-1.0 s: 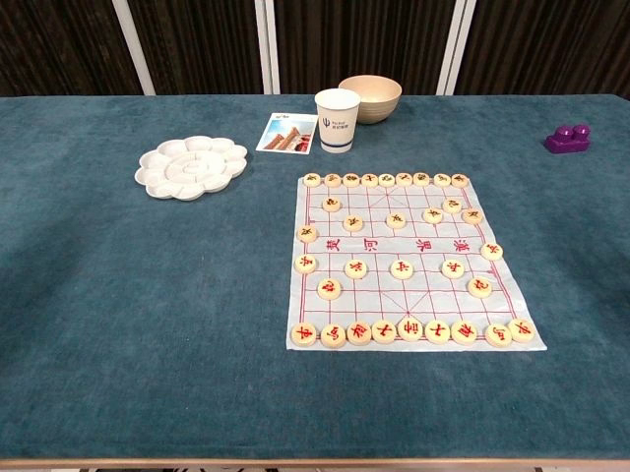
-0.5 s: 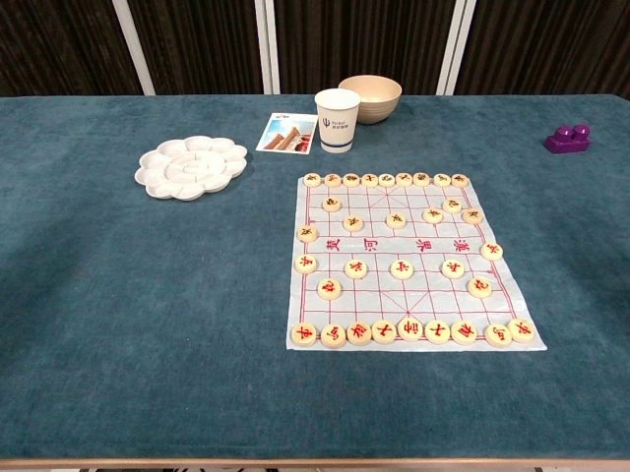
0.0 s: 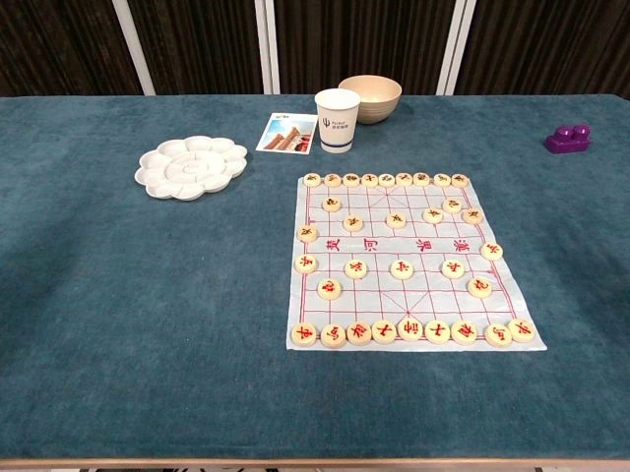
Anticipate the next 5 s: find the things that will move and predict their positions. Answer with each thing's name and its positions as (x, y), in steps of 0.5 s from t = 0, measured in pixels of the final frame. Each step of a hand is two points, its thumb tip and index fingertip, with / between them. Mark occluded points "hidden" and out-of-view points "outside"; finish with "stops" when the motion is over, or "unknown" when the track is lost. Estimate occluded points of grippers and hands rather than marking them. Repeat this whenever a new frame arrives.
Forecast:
right robot hand: outside outside (535, 240)/(499, 190) (503, 253)/(477, 212) (467, 265)/(451, 234) (454, 272)/(443, 244) (453, 278)/(444, 250) (454, 280)/(446, 255) stops

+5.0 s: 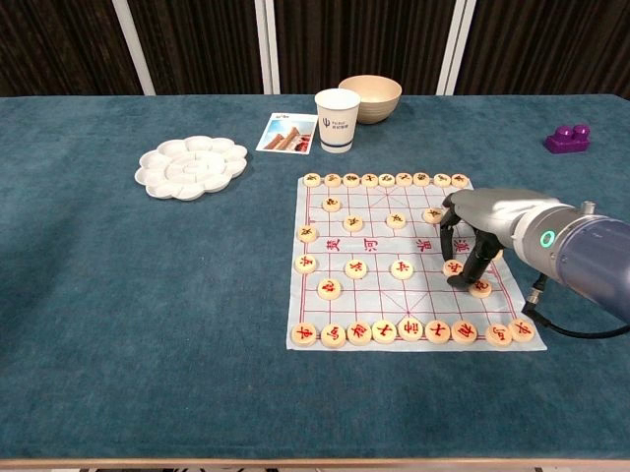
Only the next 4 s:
round wooden xiangqi piece with red character: (454, 268) (452, 265) (450, 254) stops
right robot hand: (450, 280)/(449, 259) (448, 277)/(446, 255) (445, 265)/(444, 244) (442, 262)/(441, 241) (440, 262)/(439, 241) (443, 260)/(442, 239) (441, 263)/(439, 243) (438, 262)/(433, 241) (449, 218)/(436, 182)

